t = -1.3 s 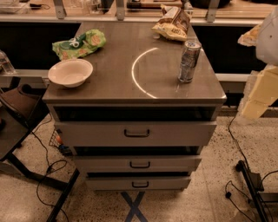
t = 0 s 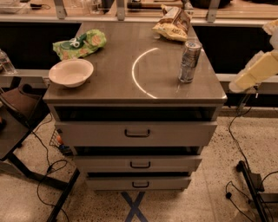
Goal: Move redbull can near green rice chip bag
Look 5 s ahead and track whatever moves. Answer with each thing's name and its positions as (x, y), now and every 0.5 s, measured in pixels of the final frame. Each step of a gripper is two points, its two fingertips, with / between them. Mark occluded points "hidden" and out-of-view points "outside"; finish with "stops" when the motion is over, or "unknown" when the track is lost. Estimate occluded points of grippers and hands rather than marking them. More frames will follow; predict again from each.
silver redbull can: (189, 62) (189, 62) (189, 62) (189, 62) (189, 62) (189, 62) (187, 62) (185, 61) (182, 60) (164, 39) (145, 29)
robot gripper: (232, 88)/(264, 27) (218, 70)/(257, 23) (207, 63)/(248, 23) (198, 61)/(235, 27) (189, 62)/(216, 35) (179, 62)/(197, 43) (174, 57)/(182, 49) (173, 56)/(180, 49) (171, 54)/(177, 48) (153, 33)/(160, 27) (133, 24)/(140, 18)

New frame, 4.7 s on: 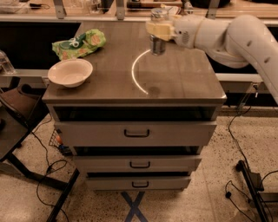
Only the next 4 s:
silver redbull can: (159, 32) (138, 30) (117, 34) (114, 34) (106, 35) (100, 38) (98, 41) (97, 42) (96, 43)
robot gripper: (147, 26)/(154, 20) (126, 25)/(134, 19) (106, 29)/(113, 23) (102, 28)/(110, 23) (95, 30)/(103, 25) (88, 34)/(96, 28) (87, 36)/(95, 29) (86, 37)/(94, 29) (84, 38)/(93, 29)

